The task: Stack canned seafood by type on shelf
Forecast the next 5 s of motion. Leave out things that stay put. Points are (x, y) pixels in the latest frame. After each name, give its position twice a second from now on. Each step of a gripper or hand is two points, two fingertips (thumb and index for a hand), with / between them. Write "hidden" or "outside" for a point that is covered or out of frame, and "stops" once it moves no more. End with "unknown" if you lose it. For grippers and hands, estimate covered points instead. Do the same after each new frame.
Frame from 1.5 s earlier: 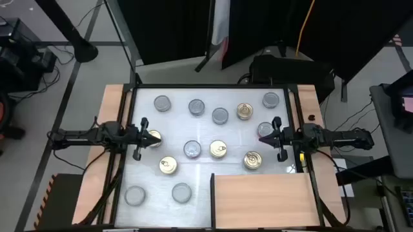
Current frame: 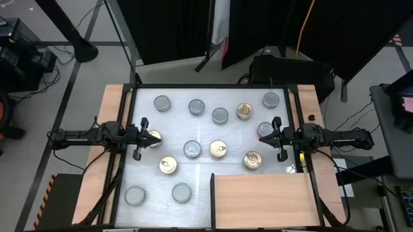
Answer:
robot's left gripper: (161, 142)/(161, 142) (161, 142)/(161, 142) (161, 142)/(161, 142) (161, 142)/(161, 142) (161, 142)/(161, 142) (161, 142)/(161, 142) (161, 142)/(161, 142) (161, 142)/(161, 142) (162, 137)/(162, 137) (154, 121)/(154, 122) (161, 61)/(161, 61)
robot's right gripper: (259, 139)/(259, 139) (259, 139)/(259, 139) (259, 139)/(259, 139) (259, 139)/(259, 139) (259, 139)/(259, 139) (261, 134)/(261, 134) (277, 109)/(277, 109) (268, 104)/(268, 104) (249, 133)/(249, 133) (251, 140)/(251, 140) (256, 133)/(256, 133)

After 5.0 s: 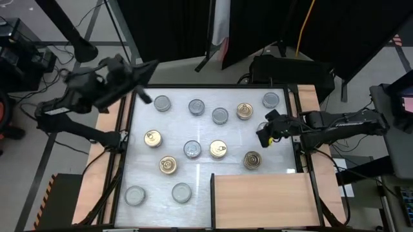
robot's left gripper: (161, 61)/(161, 61) (199, 118)/(199, 118) (186, 137)/(186, 137) (184, 143)/(185, 143) (184, 142)/(185, 143) (184, 143)/(185, 143) (184, 143)/(184, 143) (179, 143)/(179, 143) stops
robot's right gripper: (256, 133)/(256, 133) (267, 135)/(267, 135) (270, 134)/(270, 134) (271, 136)/(271, 136) (270, 134)/(270, 134) (272, 136)/(272, 136) (271, 138)/(271, 138) (269, 142)/(269, 142) (267, 147)/(267, 147) (267, 150)/(267, 150) (269, 138)/(269, 138)

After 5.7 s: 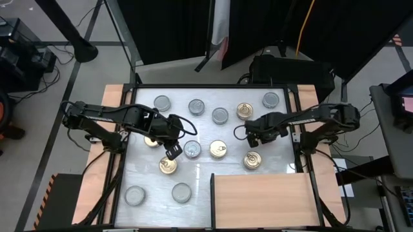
robot's left gripper: (178, 143)/(178, 143) (174, 142)/(174, 143) (173, 140)/(173, 141) (173, 140)/(173, 140) (173, 140)/(173, 140) (173, 137)/(173, 138) stops
robot's right gripper: (265, 141)/(265, 141) (262, 142)/(262, 142) (270, 136)/(270, 136) (268, 135)/(268, 135) (267, 137)/(267, 137) (267, 137)/(267, 137) (266, 139)/(266, 139) (266, 139)/(266, 139) (264, 143)/(264, 143) (264, 143)/(264, 143) (271, 139)/(277, 129)

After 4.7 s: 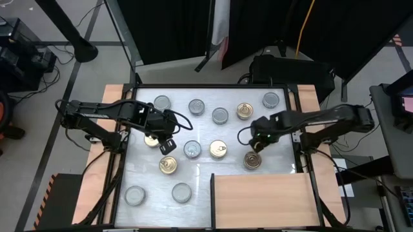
red can with silver lid: hidden (270, 134) (270, 134) (269, 133) (269, 134) (283, 165) (287, 198) (285, 207) (283, 203) stops
robot's left gripper: (172, 137)/(172, 137) (174, 134)/(174, 134) (175, 134)/(175, 134) (175, 134)/(175, 134) (177, 133)/(177, 134) (178, 142)/(178, 142) (188, 149)/(188, 149) (191, 147)/(191, 147) (191, 144)/(192, 144) (185, 136)/(186, 136) (185, 117)/(186, 118)
robot's right gripper: (263, 142)/(265, 140) (274, 140)/(280, 127) (271, 141)/(277, 131) (272, 138)/(275, 134) (270, 135)/(272, 132) (294, 167)/(293, 162) (293, 207)/(291, 202) (290, 208)/(287, 201) (290, 206)/(286, 193) (289, 190)/(285, 174) (269, 123)/(275, 112)

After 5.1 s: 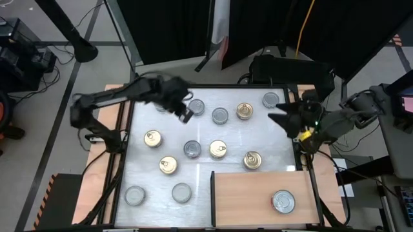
robot's left gripper: (187, 111)/(187, 111) (189, 109)/(190, 109) (192, 111)/(192, 112) (185, 119)/(186, 120) (187, 109)/(187, 109) (191, 109)/(191, 109) (186, 116)/(186, 116) (192, 116)/(192, 116) (194, 113)/(194, 113) stops
robot's right gripper: (268, 114)/(276, 105) (262, 96)/(273, 92) (256, 94)/(269, 91) stops

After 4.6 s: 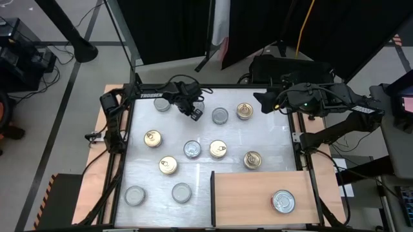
teal can with silver lid: (197, 108) (197, 108) (197, 108) (196, 108) (195, 108) (194, 108) (194, 109) (191, 111) (180, 111) (175, 104) (172, 97)
human hand: outside outside outside outside outside outside outside outside outside (155, 231)/(158, 226) (152, 229)/(159, 210)
robot's left gripper: (191, 113)/(191, 113) (192, 111)/(192, 111) (191, 111)/(191, 111) (191, 110)/(191, 110) (190, 111)/(190, 111) (189, 108)/(189, 108) (186, 111)/(186, 111) (181, 117)/(181, 117) (176, 111)/(176, 111) (180, 92)/(177, 103) (179, 89)/(174, 99)

